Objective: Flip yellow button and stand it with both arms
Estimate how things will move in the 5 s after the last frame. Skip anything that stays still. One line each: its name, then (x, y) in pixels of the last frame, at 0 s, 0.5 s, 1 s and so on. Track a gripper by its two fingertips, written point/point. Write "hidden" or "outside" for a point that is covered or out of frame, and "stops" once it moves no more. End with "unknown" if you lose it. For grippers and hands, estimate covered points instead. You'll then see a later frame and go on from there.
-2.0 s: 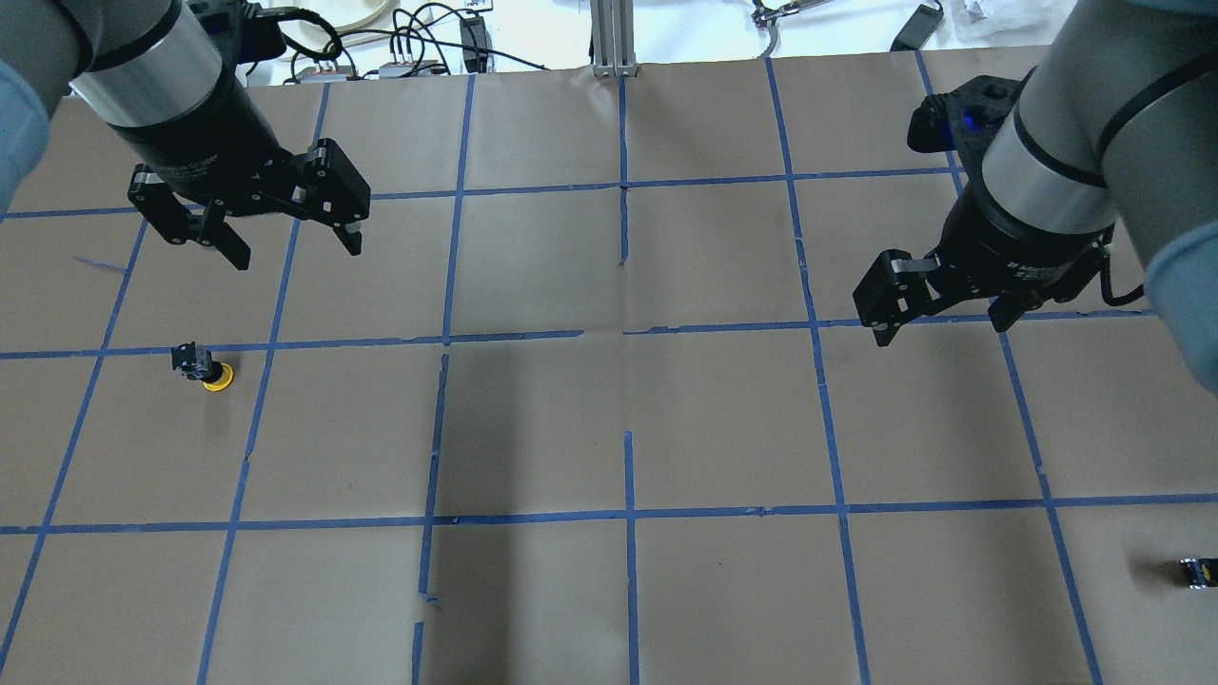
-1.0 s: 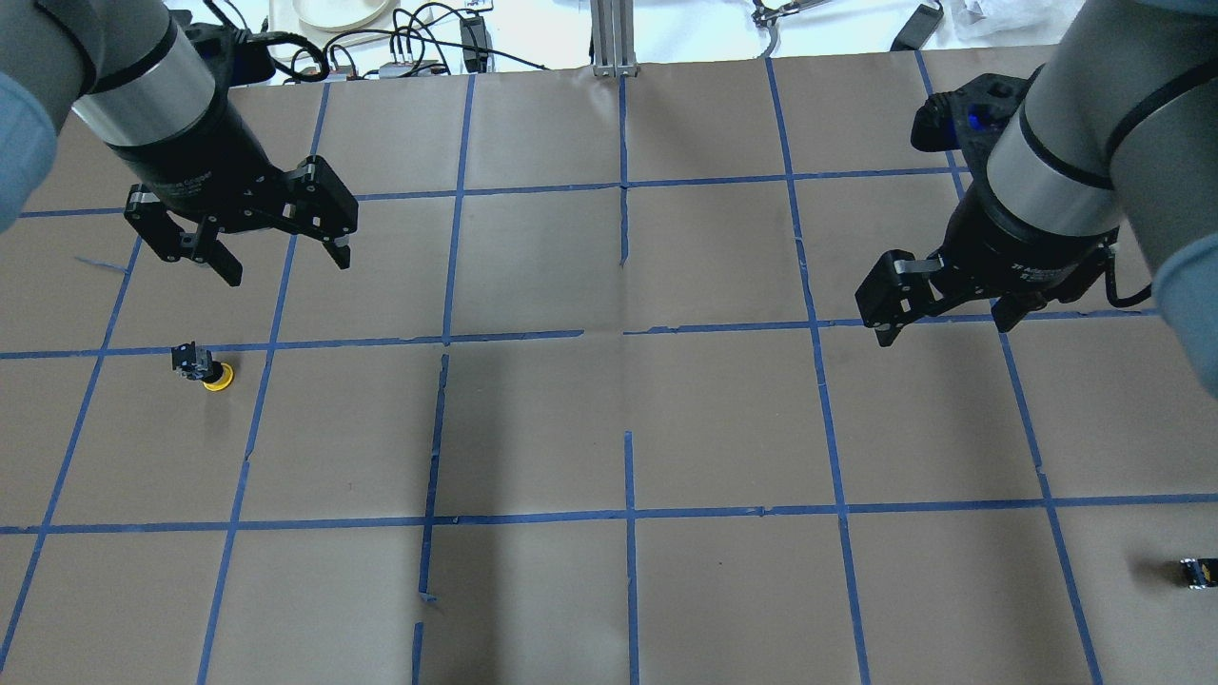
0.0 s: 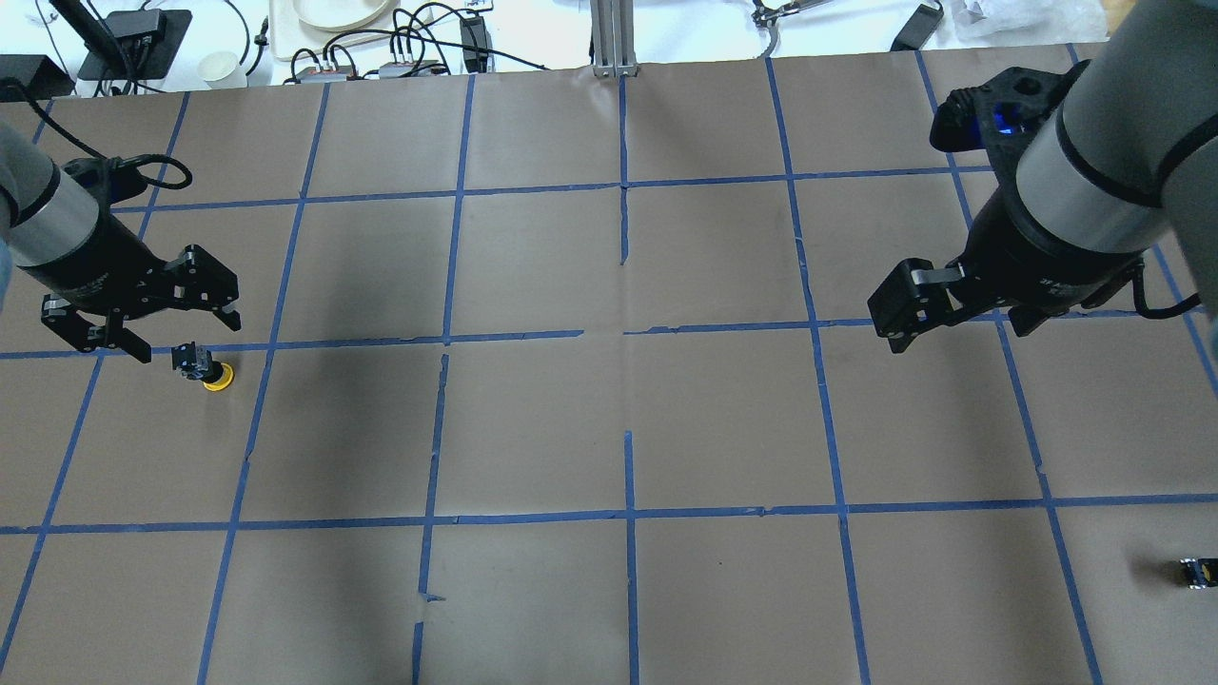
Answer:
yellow push button: (204, 369) (204, 369) (204, 369) (204, 369) (204, 369) (203, 369) (214, 362) (331, 315) (469, 273) (614, 234) (674, 209)
robot's left gripper: (154, 355)/(236, 325) (143, 360)/(216, 328) (157, 379)/(225, 351) (154, 378)/(220, 352) (159, 380)/(223, 355) (181, 375)/(210, 364) (196, 360)/(218, 349) (296, 320)/(314, 304) (459, 291)/(471, 267) (600, 244)/(605, 214) (690, 224)/(690, 190)
robot's right gripper: (896, 340)/(1011, 326) (894, 351)/(1008, 337) (892, 369)/(1005, 355) (888, 385)/(1002, 369) (853, 410)/(964, 390) (888, 395)/(997, 363) (922, 390)/(1034, 353) (930, 401)/(1046, 362) (928, 401)/(1043, 366) (912, 373)/(1035, 370) (894, 317)/(1000, 373)

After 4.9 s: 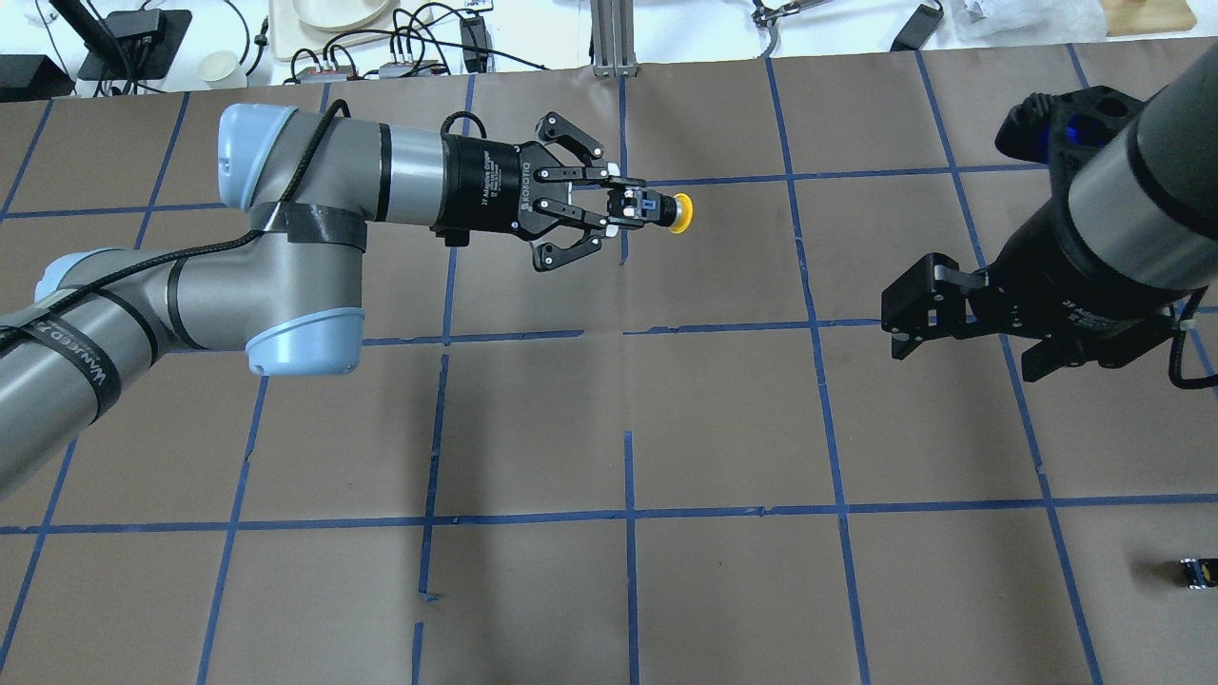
yellow push button: (658, 209) (739, 209) (781, 230) (801, 228) (822, 226) (838, 222) (842, 210) (846, 201) (854, 204) (863, 205) (866, 204)
robot's left gripper: (676, 222)/(676, 189) (724, 221)/(721, 187) (766, 242)/(763, 207) (795, 245)/(792, 208) (811, 245)/(808, 206) (817, 228)/(813, 189) (821, 211)/(816, 172) (824, 212)/(819, 173) (836, 220)/(832, 181) stops
robot's right gripper: (895, 329)/(1007, 373) (911, 237)/(980, 346) (883, 179)/(922, 298) (867, 184)/(902, 294) (861, 203)/(896, 309) (855, 213)/(889, 319) (849, 200)/(880, 310) (845, 184)/(873, 296) (842, 176)/(866, 288) (845, 185)/(872, 296) (851, 196)/(881, 308)

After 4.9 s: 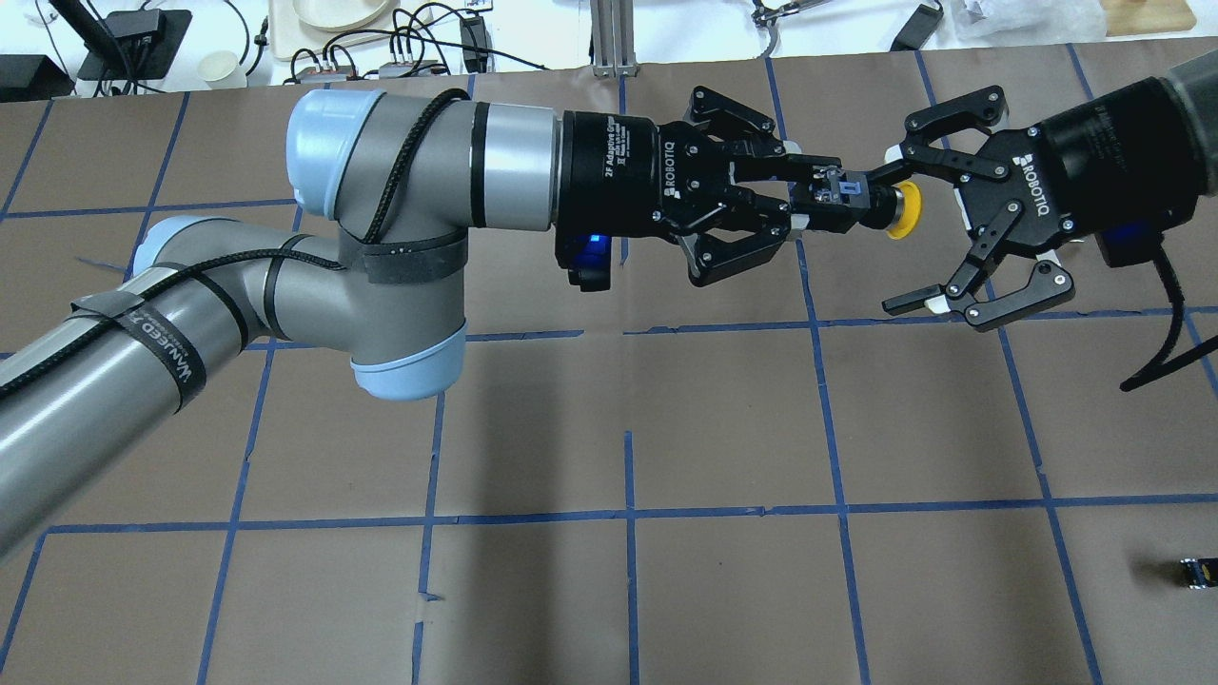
yellow push button: (866, 204) (868, 207) (870, 210) (878, 225) (885, 240) (889, 249) (889, 252) (890, 256) (888, 257) (888, 256) (910, 263)
robot's left gripper: (842, 215)/(837, 176) (843, 216)/(838, 176) (846, 222)/(841, 181) (866, 235)/(861, 193) (868, 256)/(862, 213) (864, 261)/(858, 220) (865, 265)/(859, 224) (865, 267)/(860, 225) (866, 267)/(861, 224) (864, 276)/(856, 210) (847, 286)/(834, 165)
robot's right gripper: (850, 195)/(880, 306) (852, 202)/(883, 316) (851, 205)/(881, 315) (878, 229)/(916, 340) (902, 231)/(940, 342) (899, 235)/(937, 349) (895, 231)/(930, 343) (889, 244)/(913, 325) (887, 259)/(902, 312) (888, 259)/(902, 309) (900, 261)/(916, 311)

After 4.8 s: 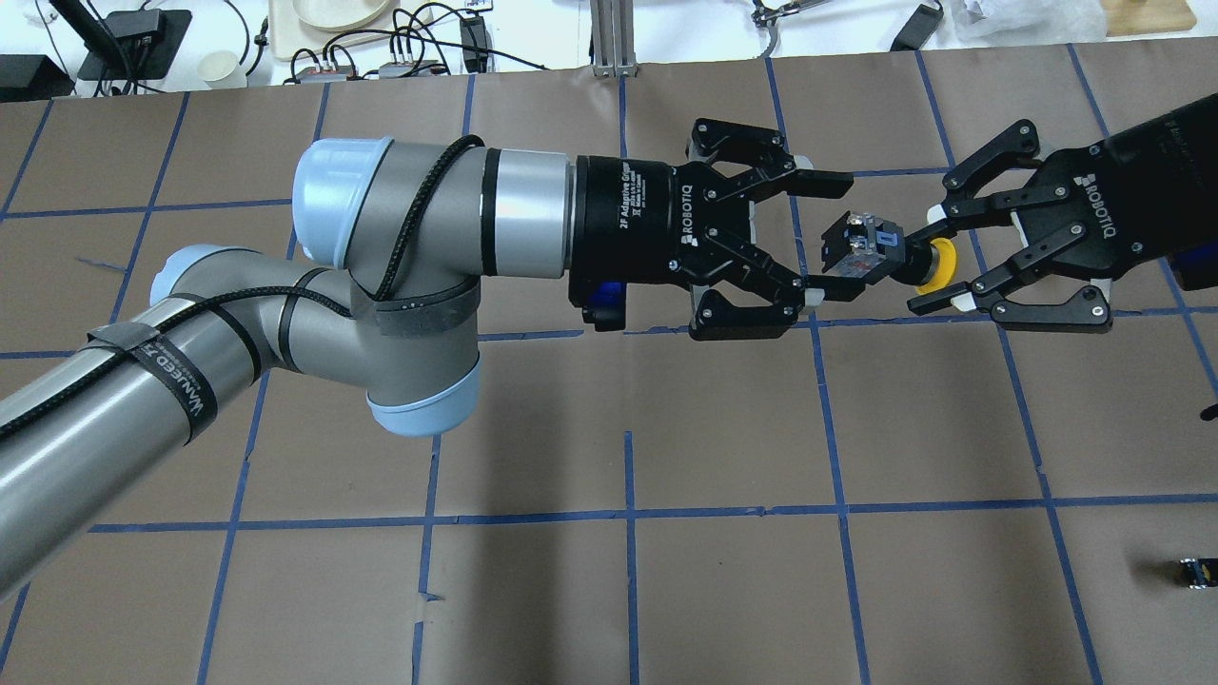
yellow push button: (889, 255) (936, 274) (984, 292) (1039, 300) (1097, 304) (1112, 282) (1127, 285) (1126, 295) (1132, 312) (1140, 341) (1128, 360)
robot's left gripper: (860, 283)/(849, 192) (831, 251)/(818, 132) (806, 212)/(804, 86) (804, 184)/(807, 56) (802, 172)/(800, 44) (803, 176)/(803, 45) (816, 190)/(822, 55) (851, 206)/(879, 52) (868, 219)/(919, 47) (876, 236)/(901, 59) (853, 253)/(860, 104)
robot's right gripper: (892, 257)/(907, 307) (929, 264)/(948, 313) (994, 270)/(1026, 307) (1062, 296)/(1099, 297) (1077, 293)/(1097, 266) (1082, 275)/(1090, 242) (1108, 286)/(1111, 251) (1111, 298)/(1113, 266) (1117, 312)/(1120, 280) (1129, 342)/(1130, 310) (1122, 362)/(1122, 330)

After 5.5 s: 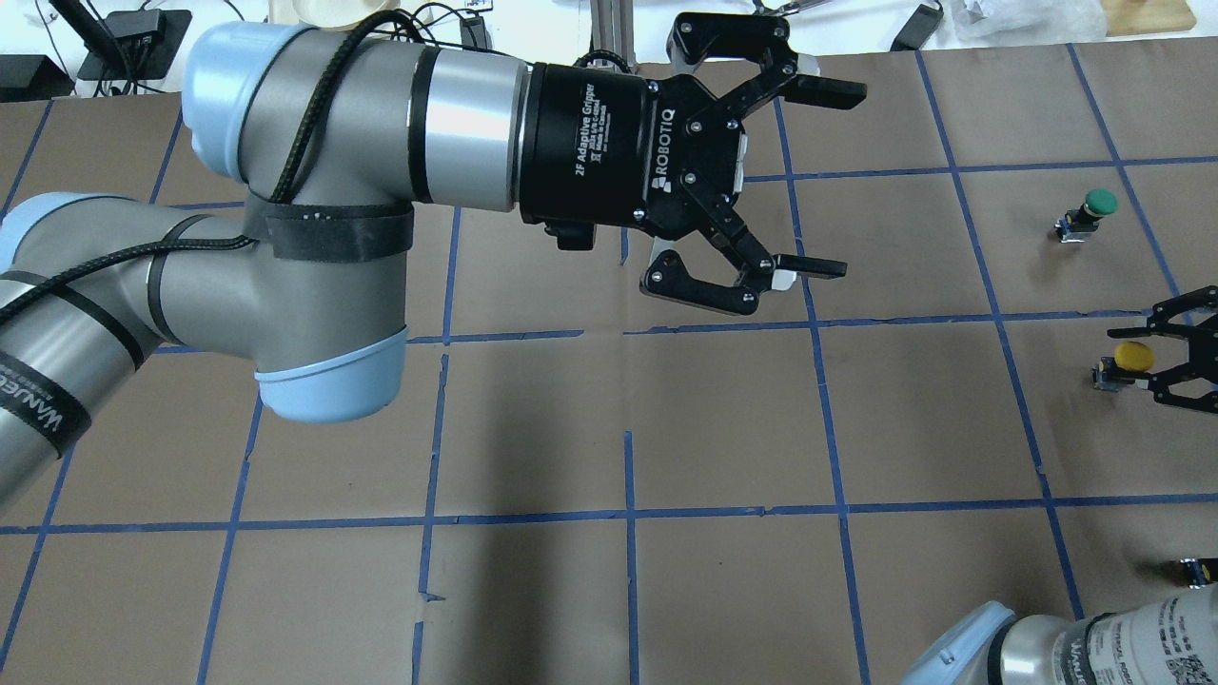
robot's left gripper: (841, 265)/(859, 107) (825, 335)/(854, 174) (775, 393)/(808, 254) (720, 442)/(754, 311) (680, 502)/(724, 354) (584, 629)/(663, 490) (510, 649)/(594, 538) (484, 607)/(555, 507) (511, 599)/(579, 484) (605, 532)/(656, 374) (633, 442)/(672, 250)
robot's right gripper: (1115, 369)/(1116, 332) (1139, 374)/(1142, 303) (1176, 341)/(1196, 280) (1134, 290)/(1197, 271) (1049, 258)/(1143, 269) (991, 241)/(1102, 263) (864, 255)/(977, 274) (845, 270)/(957, 286) (860, 272)/(969, 290) (841, 279)/(947, 299) (842, 282)/(949, 301)

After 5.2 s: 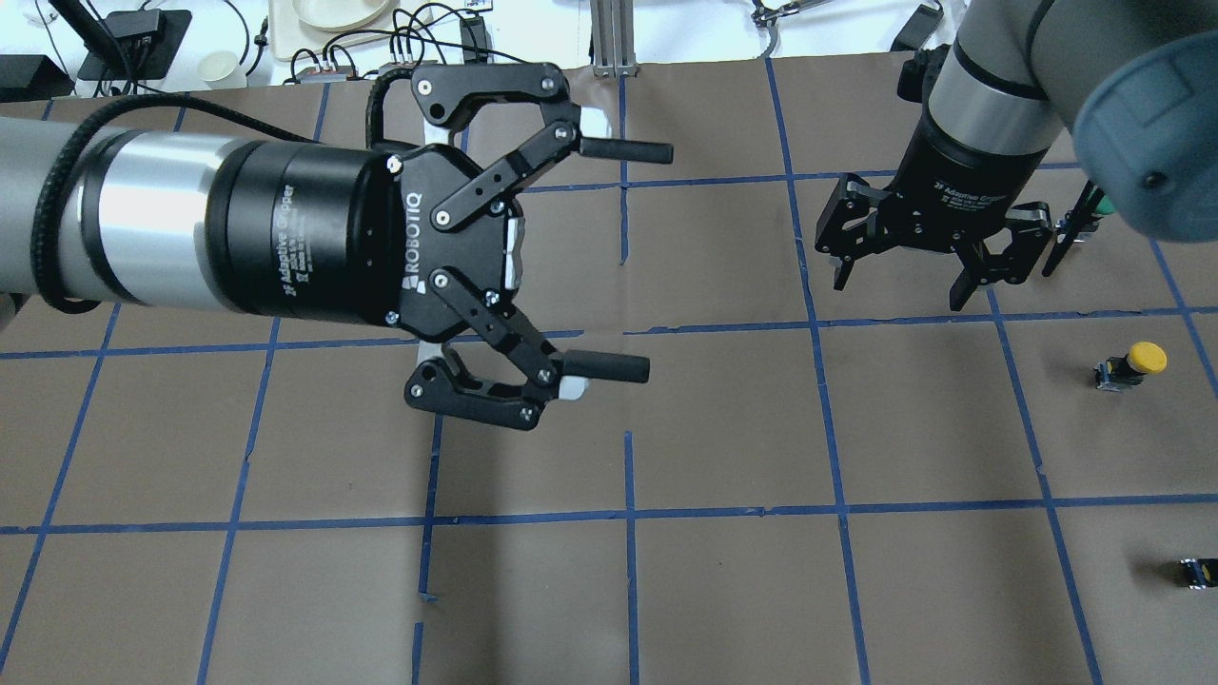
robot's left gripper: (649, 367)/(672, 169) (664, 227)/(658, 27) (662, 159)/outside (658, 127)/outside (654, 112)/outside (642, 114)/outside (599, 155)/(619, 44) (527, 233)/(577, 160) (431, 317)/(505, 265) (288, 387)/(385, 349) (206, 392)/(312, 375)
robot's right gripper: (843, 283)/(949, 302) (844, 283)/(950, 303) (845, 286)/(953, 306) (845, 293)/(953, 313) (848, 294)/(956, 314) (848, 294)/(956, 314) (849, 296)/(957, 315) (849, 296)/(957, 315) (848, 296)/(957, 316) (857, 297)/(966, 316) (863, 294)/(974, 311)

